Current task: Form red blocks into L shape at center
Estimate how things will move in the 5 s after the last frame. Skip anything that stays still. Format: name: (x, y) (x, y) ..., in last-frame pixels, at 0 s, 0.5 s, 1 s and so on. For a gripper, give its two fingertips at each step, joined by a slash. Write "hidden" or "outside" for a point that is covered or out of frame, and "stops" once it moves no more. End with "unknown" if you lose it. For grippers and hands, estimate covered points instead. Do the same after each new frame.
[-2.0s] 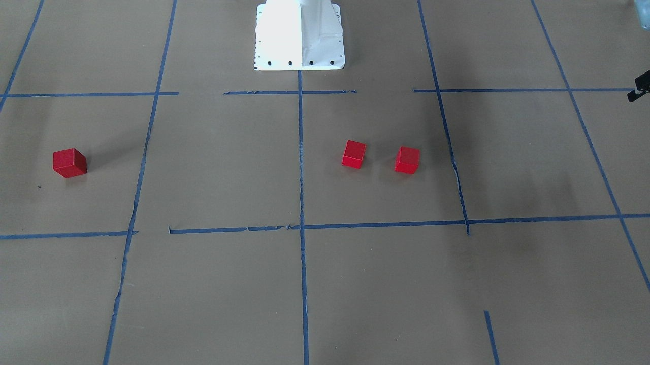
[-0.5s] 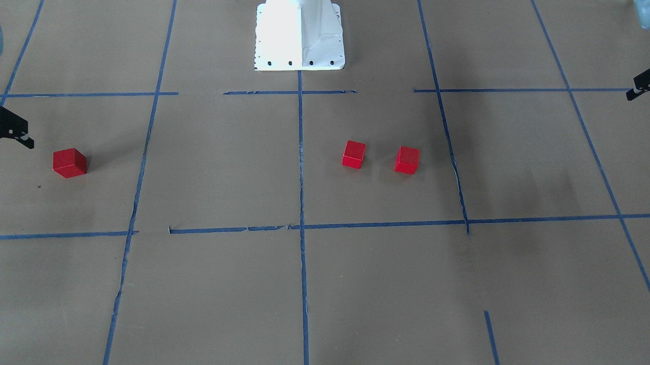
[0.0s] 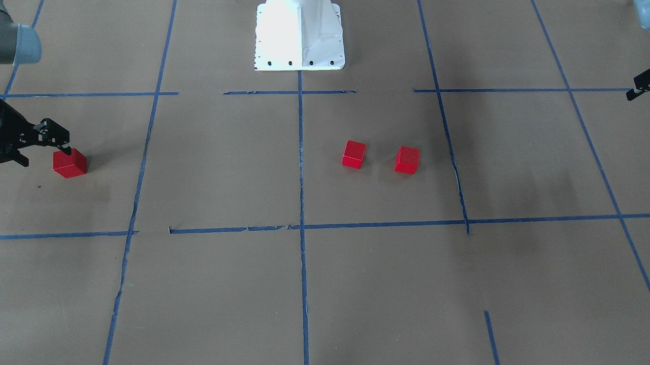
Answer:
red block: (70, 163) (70, 163) (70, 163) (120, 159) (196, 153) (271, 147) (284, 146) (297, 145) (306, 145) stops
robot's right gripper: (70, 154)/(31, 164) (83, 155)/(46, 165) (88, 157)/(56, 165) (98, 155)/(76, 161) (189, 146)/(166, 151) (283, 143)/(262, 145) (308, 142)/(289, 142) (316, 143)/(296, 144) (318, 144)/(296, 145) (321, 152)/(284, 154) (244, 196)/(202, 200)

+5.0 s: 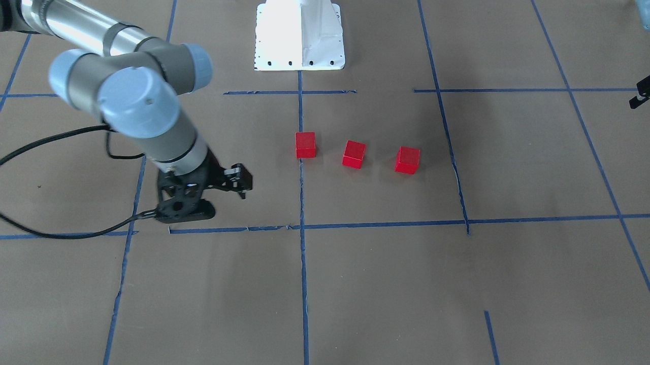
robot's left gripper: outside/(634, 104) outside/(636, 116) (620, 127)/(579, 116) (500, 131)/(462, 120) (413, 148)/(376, 142) (382, 159)/(348, 153) (368, 161)/(335, 157) (364, 164)/(338, 161) (355, 168)/(335, 166) (328, 179)/(308, 181) (320, 175)/(299, 177)
robot's right gripper: (244, 196)/(202, 200) (71, 226)/(21, 240) outside outside stops

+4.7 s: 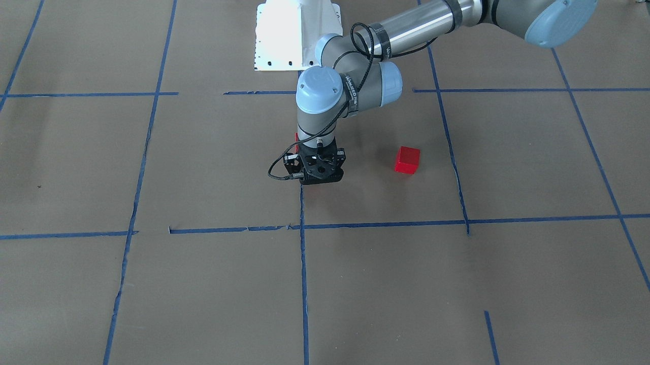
robot's left gripper: (324, 179)/(304, 181) (318, 174)/(298, 177) (317, 173)/(297, 176) (316, 172)/(296, 174) (316, 171)/(296, 173) (316, 171)/(296, 173) (324, 169)/(290, 172) (334, 162)/(298, 163) (396, 160)/(359, 155) (423, 164)/(388, 157) (428, 168)/(393, 162)

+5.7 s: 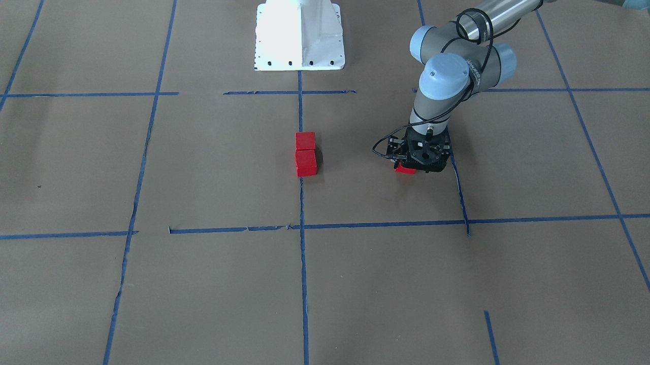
red block: (407, 160) (409, 161) (394, 160) (379, 159) (365, 158) (350, 158) (335, 158) (325, 158) stops
robot's left gripper: (427, 171)/(397, 167) (421, 173)/(400, 170) (411, 165)/(391, 165) (404, 160)/(389, 171) (375, 155)/(374, 173) (350, 161)/(352, 180) (336, 153)/(338, 171) (335, 152)/(336, 170) (334, 151)/(335, 171) (336, 143)/(335, 172) (363, 120)/(352, 149)

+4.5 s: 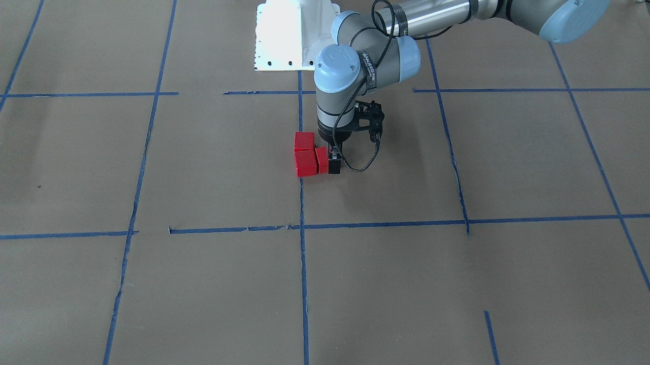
robot's left gripper: (336, 143)/(335, 172) (363, 120)/(352, 149) (426, 112)/(399, 132) (520, 120)/(480, 125) outside/(605, 110) outside stops

